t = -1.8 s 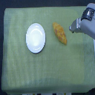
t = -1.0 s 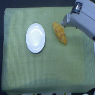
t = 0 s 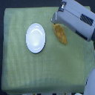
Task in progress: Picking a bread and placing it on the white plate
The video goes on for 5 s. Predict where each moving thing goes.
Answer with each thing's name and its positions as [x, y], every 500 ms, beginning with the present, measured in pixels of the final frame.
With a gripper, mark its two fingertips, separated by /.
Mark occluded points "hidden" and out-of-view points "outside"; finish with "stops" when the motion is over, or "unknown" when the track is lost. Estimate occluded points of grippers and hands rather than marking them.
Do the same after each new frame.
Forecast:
golden bread roll: [60, 33] [60, 33] [60, 34] [60, 34] [60, 34] [59, 35] [58, 35] [58, 33] [56, 30] [50, 29] [37, 30]
robot gripper: [55, 24]/[65, 25] [52, 26]/[62, 27] [53, 28]/[63, 29] [54, 30]/[63, 31] [54, 30]/[62, 31] [54, 30]/[61, 31] [55, 30]/[60, 31] [55, 27]/[59, 28] [53, 23]/[57, 24] [46, 21]/[51, 22] [33, 23]/[38, 23]

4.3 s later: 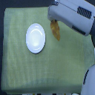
golden bread roll: [55, 28] [42, 29] [30, 31] [25, 33] [25, 34] [26, 34] [28, 33] [33, 34] [38, 33] stops
robot gripper: [52, 21]/[56, 21] [39, 22]/[43, 23] [26, 23]/[30, 24] [21, 26]/[26, 27] [21, 27]/[26, 27] [22, 26]/[27, 27] [23, 26]/[30, 27] [23, 26]/[34, 28] [22, 26]/[35, 28] [23, 25]/[36, 26] [26, 21]/[39, 23]

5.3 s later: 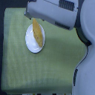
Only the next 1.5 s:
robot gripper: [30, 19]/[43, 21] [44, 19]/[58, 20] [59, 22]/[72, 23] [68, 28]/[81, 29]

